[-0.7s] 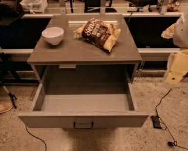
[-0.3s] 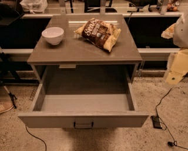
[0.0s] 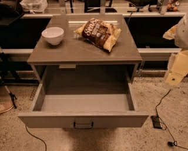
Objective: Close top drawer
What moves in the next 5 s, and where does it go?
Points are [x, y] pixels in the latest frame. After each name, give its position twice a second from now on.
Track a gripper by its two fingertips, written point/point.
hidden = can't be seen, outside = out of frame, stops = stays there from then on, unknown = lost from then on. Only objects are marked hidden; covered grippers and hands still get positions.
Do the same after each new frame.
grey drawer with black handle: [84, 95] [84, 95] [84, 95] [84, 95] [84, 95] [84, 92] [85, 89] [85, 84] [85, 78] [85, 73] [85, 71]
robot gripper with yellow fingers: [168, 86]/[164, 37] [154, 102]/[165, 67] [146, 113]/[157, 88] [140, 121]/[145, 105] [134, 129]/[134, 121] [130, 124]/[130, 117] [125, 118]/[126, 112] [121, 113]/[123, 107] [115, 102]/[116, 97] [110, 94]/[111, 89] [107, 88]/[109, 84]

